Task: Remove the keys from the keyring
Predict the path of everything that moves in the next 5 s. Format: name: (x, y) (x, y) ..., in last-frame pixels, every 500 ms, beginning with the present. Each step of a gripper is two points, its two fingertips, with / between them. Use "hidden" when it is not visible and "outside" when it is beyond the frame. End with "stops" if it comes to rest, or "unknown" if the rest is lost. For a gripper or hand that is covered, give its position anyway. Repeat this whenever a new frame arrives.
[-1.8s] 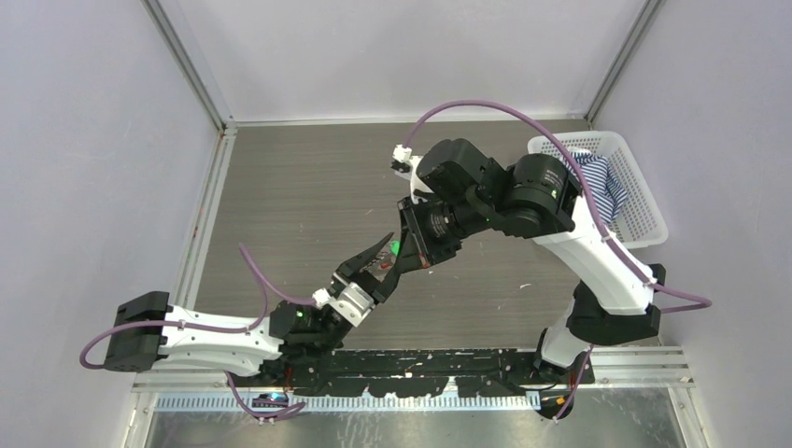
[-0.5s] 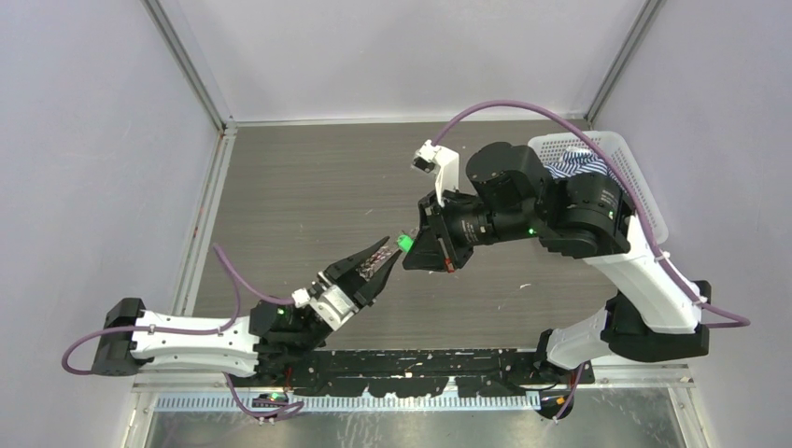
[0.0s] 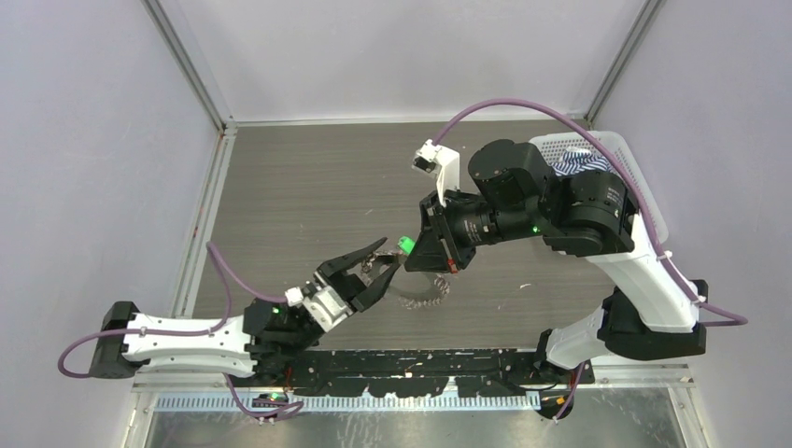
large metal keyring with small loops: (406, 278) (416, 278) (412, 275) (415, 289) (416, 292) (415, 292) (418, 297) (418, 299) (416, 297) (407, 286) (406, 278)
green-headed key: (406, 245) (406, 252) (405, 255) (405, 257) (405, 259) (406, 265) (413, 272) (417, 276) (417, 276) (416, 277) (422, 265)
robot's left gripper: (389, 240)/(404, 258) (399, 252)/(413, 281) (407, 246)/(422, 271) (404, 249)/(419, 276) (405, 247)/(423, 283) (415, 259)/(428, 295) (417, 268)/(428, 308) (419, 259)/(431, 288) (421, 261)/(431, 285) (425, 265)/(431, 278) (422, 261)/(425, 266)
robot's right gripper: (408, 265)/(409, 264) (410, 273)/(411, 272) (409, 277)/(410, 276) (409, 280)/(410, 278) (409, 281)/(410, 280) (410, 284)/(411, 283) (420, 294)/(421, 293) (422, 296)/(423, 295) (422, 296)/(423, 295) (422, 298)/(423, 296) (425, 284)/(427, 283)

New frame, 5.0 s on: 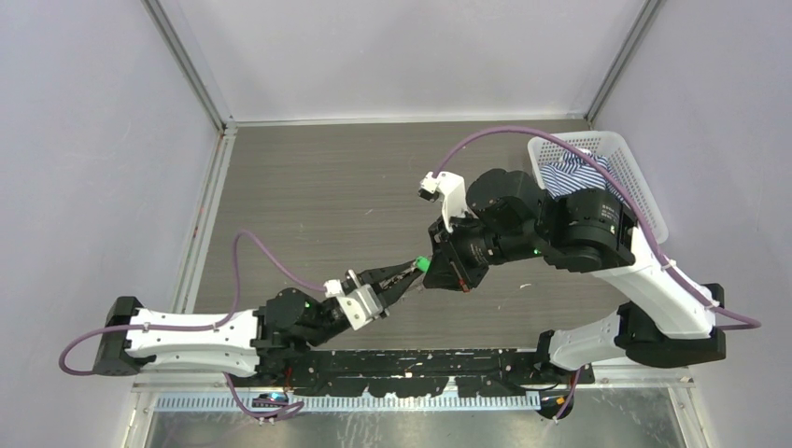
large metal keyring with small loops: (406, 277) (407, 265) (405, 245) (411, 222) (412, 212) (406, 225) (402, 235) stops
green-headed key: (422, 264) (424, 248) (417, 237) (417, 229) stops
robot's left gripper: (422, 260)/(425, 265) (424, 249)/(427, 253) (406, 238)/(410, 242) (412, 210)/(415, 214) (409, 200)/(412, 203) (410, 219)/(413, 223) (410, 227)/(413, 232) (410, 230)/(413, 234) (411, 233)/(414, 238) (405, 231)/(408, 236) (402, 231)/(405, 236)
robot's right gripper: (427, 281)/(428, 280) (427, 261)/(428, 260) (419, 249)/(421, 248) (422, 241)/(423, 240) (419, 240)/(420, 239) (428, 242)/(429, 241) (423, 244)/(425, 243) stops

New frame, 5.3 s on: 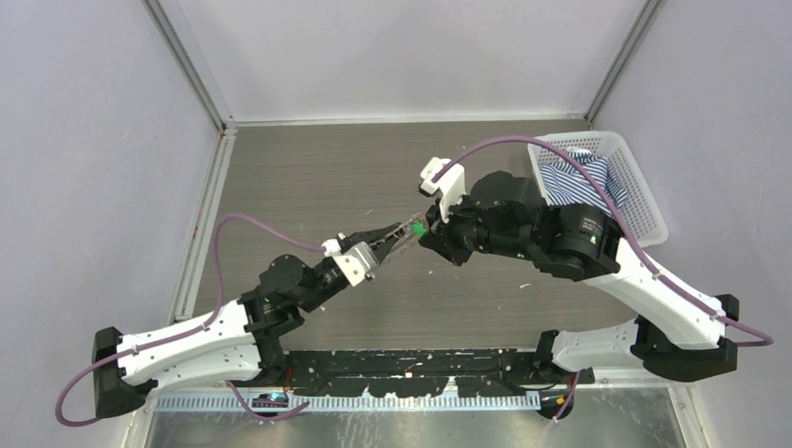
green-headed key: (418, 229) hidden hidden hidden (415, 225) (415, 222) (411, 229) (410, 231) (410, 230) (410, 230) (402, 237)
robot's left gripper: (400, 223)/(404, 228) (399, 214)/(402, 218) (395, 207)/(399, 211) (398, 211)/(401, 216) (401, 215)/(404, 220) (405, 221)/(408, 226) (405, 221)/(408, 226) (409, 223)/(412, 227) (412, 229)/(414, 234) (402, 229)/(405, 234) (405, 228)/(409, 235)
robot's right gripper: (424, 238)/(425, 237) (419, 237)/(421, 235) (415, 239)/(416, 237) (414, 239)/(416, 238) (416, 234)/(417, 233) (414, 228)/(416, 226) (413, 238)/(415, 236) (412, 248)/(413, 246) (410, 240)/(411, 238) (413, 241)/(415, 239) (404, 250)/(405, 248)

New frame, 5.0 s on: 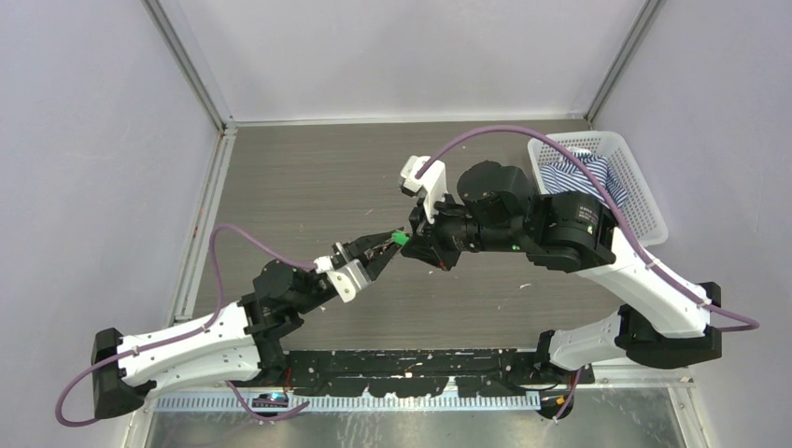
large metal keyring with small loops: (391, 245) (403, 260) (402, 261) (402, 262) (401, 259) (394, 253) (391, 251) (391, 251) (393, 249) (388, 247) (383, 245)

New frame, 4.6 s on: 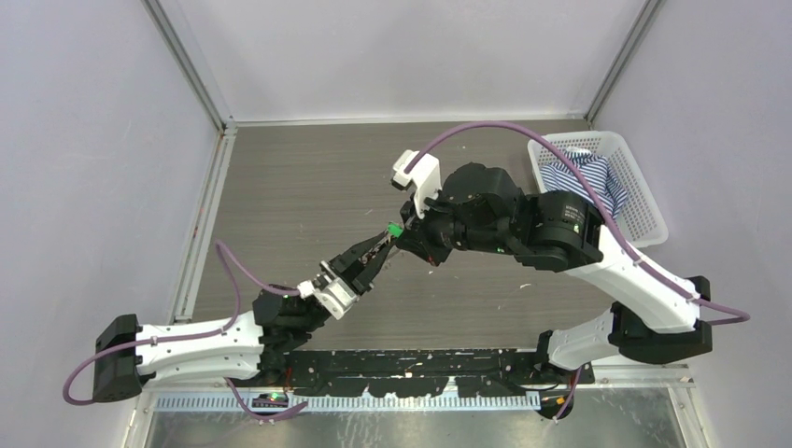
green-headed key: (395, 230) (389, 234) (392, 230) (387, 225) (384, 225) (379, 227) (378, 227) (380, 224) (379, 221) (374, 219) (367, 221)
robot's left gripper: (394, 231)/(399, 237) (398, 228)/(402, 233) (399, 225)/(404, 230) (395, 224)/(399, 229) (382, 225)/(387, 229) (370, 221)/(375, 225) (368, 220)/(372, 224) (371, 222)/(375, 226) (370, 220)/(375, 224) (360, 214)/(365, 218) (355, 208)/(358, 211)
robot's right gripper: (400, 240)/(401, 238) (394, 246)/(395, 244) (398, 242)/(399, 240) (393, 234)/(394, 232) (386, 233)/(387, 231) (382, 237)/(383, 235) (380, 238)/(381, 237) (382, 234)/(384, 232) (384, 227)/(385, 225) (378, 230)/(379, 229) (367, 237)/(369, 236)

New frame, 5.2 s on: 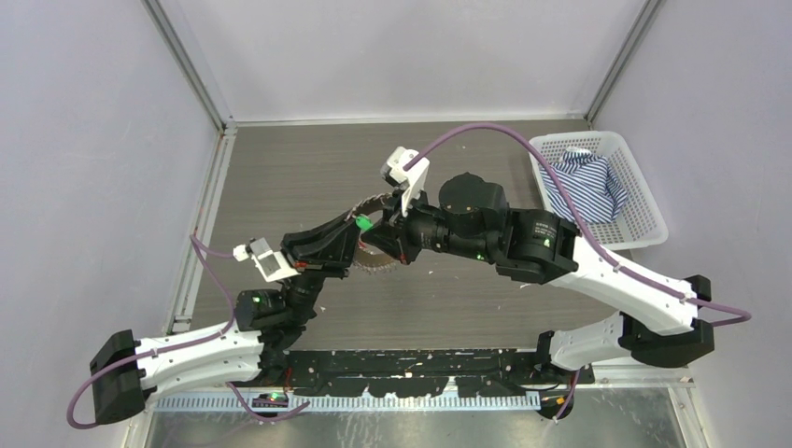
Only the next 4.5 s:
large metal keyring with small loops: (379, 233) (374, 224) (369, 214) (370, 214) (376, 215) (374, 220) (378, 223) (381, 227) stops
green-headed key: (364, 223) (356, 218) (351, 213) (353, 214) hidden (369, 203) (373, 201) (377, 200) (381, 197) (384, 194)
robot's left gripper: (353, 207)/(356, 210) (349, 198)/(353, 200) (346, 188)/(350, 190) (346, 187)/(349, 189) (351, 190)/(354, 192) (354, 195)/(357, 197) (359, 198)/(362, 201) (363, 202)/(366, 205) (370, 203)/(373, 206) (370, 199)/(373, 202)
robot's right gripper: (364, 239)/(365, 237) (357, 236)/(358, 234) (354, 232)/(355, 230) (356, 233)/(357, 232) (364, 228)/(366, 226) (373, 215)/(375, 214) (379, 215)/(380, 214) (383, 210)/(384, 209) (388, 207)/(390, 206) (389, 208)/(391, 207)

